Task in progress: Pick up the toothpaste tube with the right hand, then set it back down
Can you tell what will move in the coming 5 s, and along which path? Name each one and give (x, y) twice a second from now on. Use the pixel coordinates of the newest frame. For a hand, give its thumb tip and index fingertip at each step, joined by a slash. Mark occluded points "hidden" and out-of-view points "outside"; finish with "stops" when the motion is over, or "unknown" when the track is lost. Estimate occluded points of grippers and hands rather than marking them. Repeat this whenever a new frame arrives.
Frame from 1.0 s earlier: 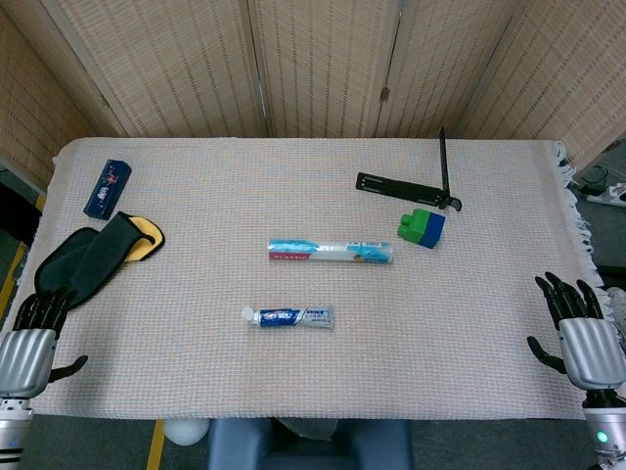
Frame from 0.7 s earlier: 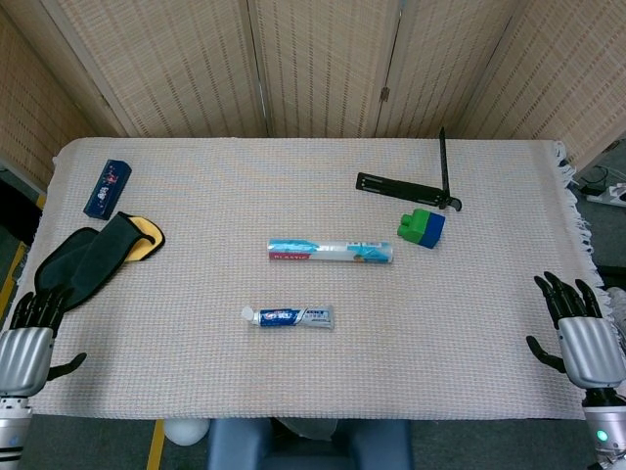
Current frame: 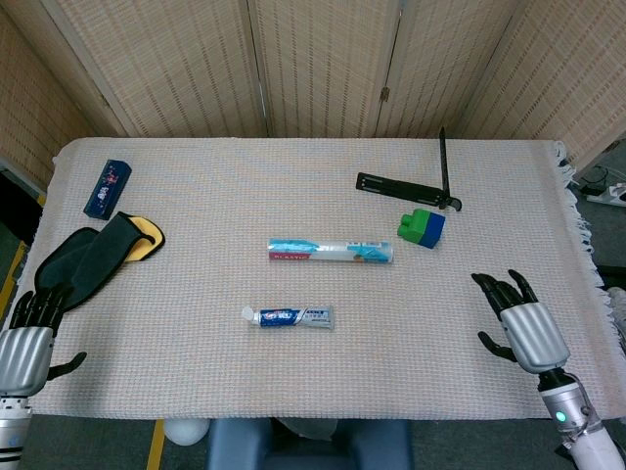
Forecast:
blue and white toothpaste tube: (291, 317) (291, 317) (291, 317) (291, 317) (290, 319) (290, 315) (294, 307) (295, 305) (292, 307) stops
left robot hand: (85, 353)/(71, 287) (83, 356)/(69, 290) (79, 359)/(65, 293) (76, 360)/(60, 294) (75, 361)/(60, 295) (102, 348)/(99, 294) (160, 332)/(180, 301) (214, 332)/(245, 312) (216, 332)/(245, 310) (210, 329)/(235, 309) (205, 312)/(218, 265)
right robot hand: (480, 334)/(472, 275) (372, 342)/(345, 291) (318, 337)/(296, 304) (306, 332)/(287, 303) (299, 328)/(284, 305) (298, 322)/(284, 303) (303, 313)/(290, 298) (305, 311)/(292, 296) (301, 315)/(289, 299) (291, 315)/(281, 297) (294, 318)/(288, 299)

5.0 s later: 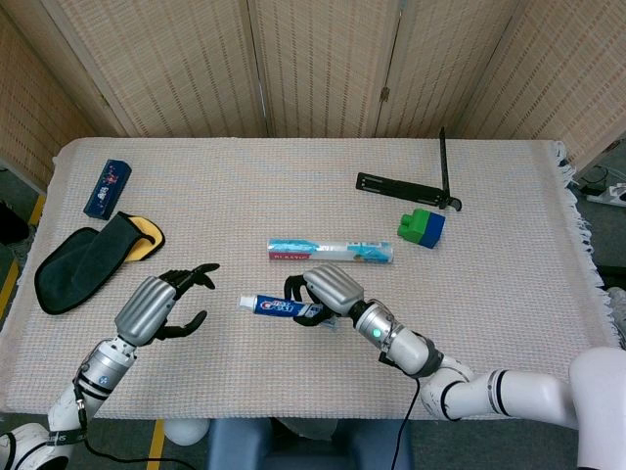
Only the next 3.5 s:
blue and white toothpaste tube: (288, 309) (270, 323) (257, 332) (249, 334) (251, 334) (254, 333) (302, 334) (292, 332)
left robot hand: (205, 312)/(218, 265) (206, 319)/(221, 256) (218, 321)/(232, 253) (234, 319)/(246, 252) (235, 318)/(249, 250) (230, 314)/(246, 250) (207, 305)/(210, 239) (204, 313)/(202, 250)
right robot hand: (294, 318)/(288, 299) (277, 333)/(272, 313) (262, 343)/(259, 321) (251, 345)/(249, 322) (252, 344)/(249, 323) (258, 345)/(254, 322) (306, 341)/(297, 324) (315, 329)/(288, 282)

